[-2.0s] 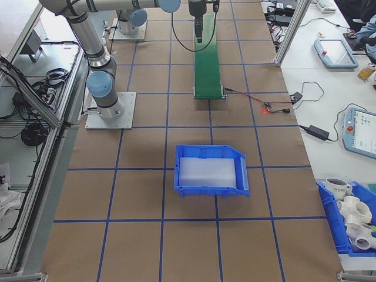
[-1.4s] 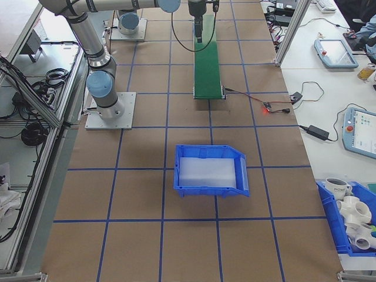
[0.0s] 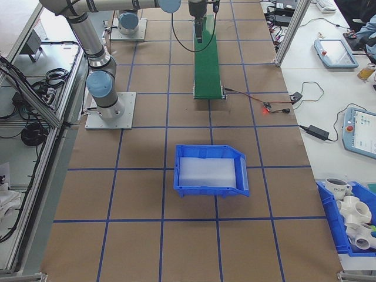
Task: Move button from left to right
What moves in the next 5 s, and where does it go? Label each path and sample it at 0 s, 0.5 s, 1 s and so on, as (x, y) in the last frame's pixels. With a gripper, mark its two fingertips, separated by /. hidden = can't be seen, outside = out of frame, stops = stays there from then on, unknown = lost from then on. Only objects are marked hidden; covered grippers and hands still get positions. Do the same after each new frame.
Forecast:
green push button: (204, 22) (204, 25) (204, 29) hidden hidden hidden hidden hidden hidden (206, 58) (207, 62)
black two-finger gripper: (200, 43)/(199, 35) (200, 43)/(199, 35) (200, 43)/(199, 35) (201, 46)/(200, 38) (203, 52)/(202, 44) (204, 57)/(204, 49) (204, 64)/(205, 56) (204, 70)/(205, 62) (204, 74)/(206, 66) (206, 74)/(207, 66) (208, 74)/(209, 67)

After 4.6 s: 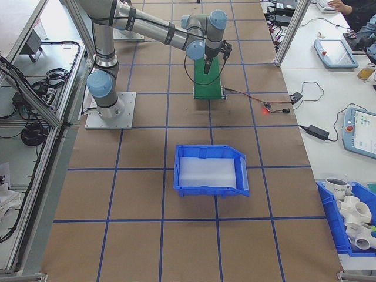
green push button: (206, 58) (207, 63) (207, 68) (209, 73) (211, 78) (216, 90) (220, 108) (216, 132) (212, 156) (209, 168) (209, 170)
black two-finger gripper: (206, 73)/(207, 66) (208, 74)/(209, 67) (210, 74)/(210, 69) (212, 79)/(212, 73) (213, 84)/(213, 79) (219, 96)/(218, 90) (224, 115)/(222, 109) (221, 138)/(217, 132) (218, 162)/(212, 155) (217, 173)/(207, 164) (215, 158)/(202, 146)

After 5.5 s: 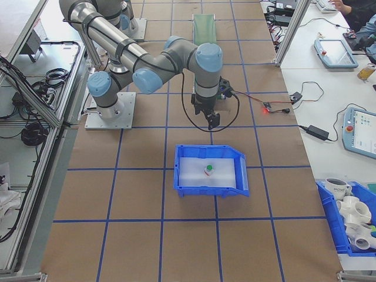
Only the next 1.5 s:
black two-finger gripper: (211, 129)/(197, 114) (213, 100)/(203, 86) (210, 75)/(204, 63) (203, 55)/(201, 46)

